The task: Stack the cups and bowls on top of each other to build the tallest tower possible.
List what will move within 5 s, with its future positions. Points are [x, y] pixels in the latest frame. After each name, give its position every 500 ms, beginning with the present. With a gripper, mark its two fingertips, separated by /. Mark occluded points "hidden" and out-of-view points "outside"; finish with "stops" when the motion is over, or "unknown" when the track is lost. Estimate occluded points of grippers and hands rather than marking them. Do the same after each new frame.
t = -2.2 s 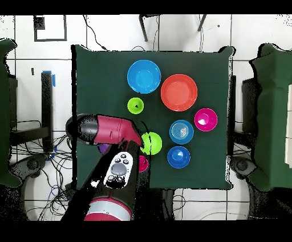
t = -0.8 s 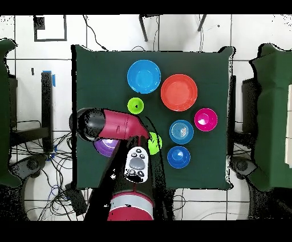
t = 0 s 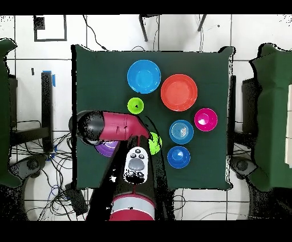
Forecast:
gripper: [104, 129]/[111, 134] [109, 134]/[117, 139] [123, 140]/[130, 145] [134, 148]/[142, 153] [142, 155]/[150, 159] [146, 155]/[154, 159] [147, 154]/[155, 158] [145, 155]/[153, 158] [143, 161]/[152, 164] [145, 167]/[149, 168] [145, 165]/[145, 165]

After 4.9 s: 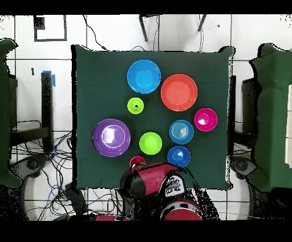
small pink cup: [138, 164] [136, 165] [135, 162] [136, 163] [134, 163] [133, 160] [131, 156] [129, 154] [120, 150] hidden hidden
gripper: [146, 165]/[146, 165] [144, 167]/[144, 167] [143, 164]/[143, 164] [143, 164]/[143, 164] [142, 166]/[142, 166] [139, 162]/[139, 162] [140, 158]/[140, 158] [140, 158]/[140, 158] [128, 152]/[128, 152] [118, 146]/[118, 146] [114, 138]/[114, 138]

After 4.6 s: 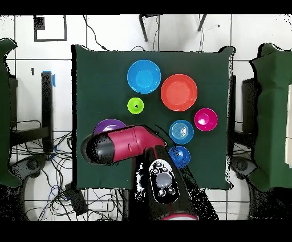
gripper: [116, 143]/[116, 143] [113, 136]/[113, 136] [114, 134]/[114, 134] [117, 136]/[117, 136] [118, 134]/[118, 134] [115, 131]/[115, 131] [115, 133]/[115, 133] [115, 137]/[115, 137] [117, 140]/[117, 140] [119, 139]/[119, 139] [115, 137]/[123, 140]

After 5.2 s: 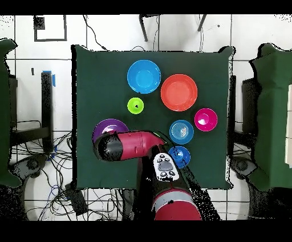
gripper: [113, 137]/[121, 140] [107, 135]/[116, 138] [103, 136]/[112, 139] [104, 133]/[114, 136] [113, 123]/[122, 127] [122, 115]/[131, 119] [128, 114]/[136, 118] [134, 115]/[142, 119] [141, 114]/[149, 118] [143, 116]/[151, 121] [144, 128]/[152, 132]

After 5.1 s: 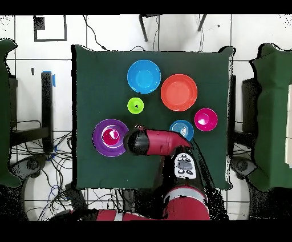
gripper: [145, 130]/[152, 134] [149, 135]/[155, 140] [153, 136]/[159, 140] [152, 137]/[158, 142] [150, 139]/[157, 144] [151, 135]/[158, 140] [148, 135]/[156, 140] [149, 140]/[156, 144] [154, 142]/[161, 147] [156, 148]/[162, 154] [148, 155]/[155, 160]

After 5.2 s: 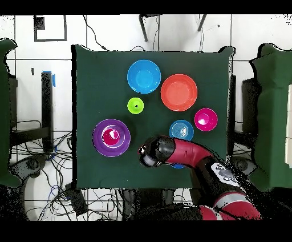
gripper: [145, 154]/[152, 160] [140, 149]/[148, 153] [142, 141]/[150, 144] [147, 136]/[155, 139] [146, 133]/[154, 136] [148, 135]/[156, 139] [148, 137]/[156, 141] [148, 139]/[155, 143] [147, 138]/[155, 142] stops

